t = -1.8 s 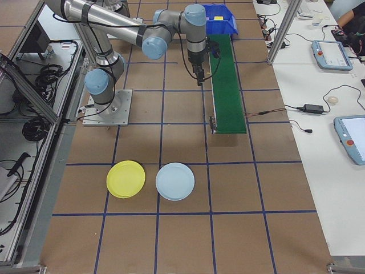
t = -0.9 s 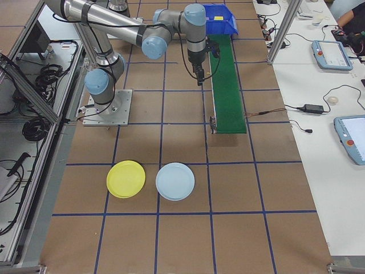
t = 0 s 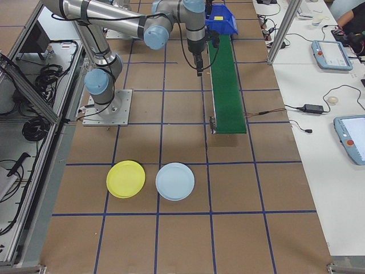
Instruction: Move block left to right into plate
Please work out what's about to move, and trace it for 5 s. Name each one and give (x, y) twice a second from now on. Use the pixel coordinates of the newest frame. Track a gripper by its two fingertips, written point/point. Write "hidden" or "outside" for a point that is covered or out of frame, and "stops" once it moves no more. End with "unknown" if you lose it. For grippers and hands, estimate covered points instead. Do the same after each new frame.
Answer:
left gripper: (200, 76)/(200, 71) (198, 67)/(198, 63) (197, 58)/(197, 54) (197, 59)/(197, 55) (197, 59)/(197, 55) (199, 61)/(199, 56) (209, 65)/(209, 61) (220, 67)/(220, 62) (227, 69)/(227, 64) (227, 71)/(228, 67) (228, 74)/(229, 69)
right gripper: (209, 15)/(209, 12) (208, 15)/(208, 11) (208, 14)/(208, 10) (212, 20)/(212, 16) (216, 26)/(216, 22) (220, 31)/(220, 26) (221, 28)/(221, 23) (221, 19)/(221, 15) (221, 15)/(221, 11) (220, 17)/(220, 13) (218, 20)/(218, 16)

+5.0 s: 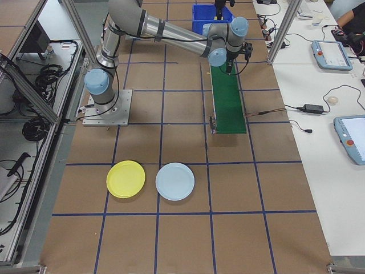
purple block: hidden hidden hidden (224, 64) (225, 68) (227, 72) (229, 76) (222, 106) (211, 143) (196, 154) (181, 164)
yellow block: (218, 20) (217, 18) (216, 16) (215, 14) (220, 22) hidden hidden hidden (222, 42) (223, 45) (224, 48)
left gripper: (228, 74)/(229, 69) (228, 73)/(228, 69) (227, 73)/(228, 68) (226, 72)/(227, 67) (226, 73)/(227, 68) (228, 77)/(228, 71) (230, 81)/(229, 75) (223, 112)/(221, 105) (214, 148)/(211, 141) (212, 146)/(210, 140) (209, 144)/(210, 139)

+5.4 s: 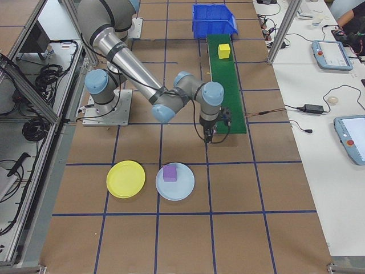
yellow block: (224, 51) (225, 55) (225, 58) (225, 62) (226, 66) (226, 70) (227, 74) (219, 90) (201, 119) (182, 148) (162, 170)
left gripper: (208, 143)/(209, 138) (215, 121)/(216, 115) (222, 98)/(223, 93) (228, 80)/(229, 75) (228, 79)/(229, 74) (228, 78)/(229, 73) (228, 81)/(229, 75) (219, 97)/(219, 90) (202, 126)/(201, 119) (185, 155)/(183, 148) (161, 177)/(160, 170)

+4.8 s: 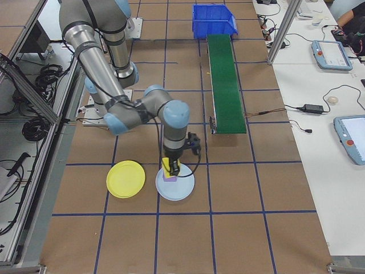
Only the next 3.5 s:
yellow block: (171, 167) (148, 175) (132, 180) stops
left gripper: (173, 174)/(171, 166) (138, 183)/(140, 176) (118, 187)/(123, 181) (136, 178)/(140, 173) (154, 170)/(158, 164) (168, 137)/(171, 131) (181, 94)/(183, 90) (194, 52)/(195, 48)

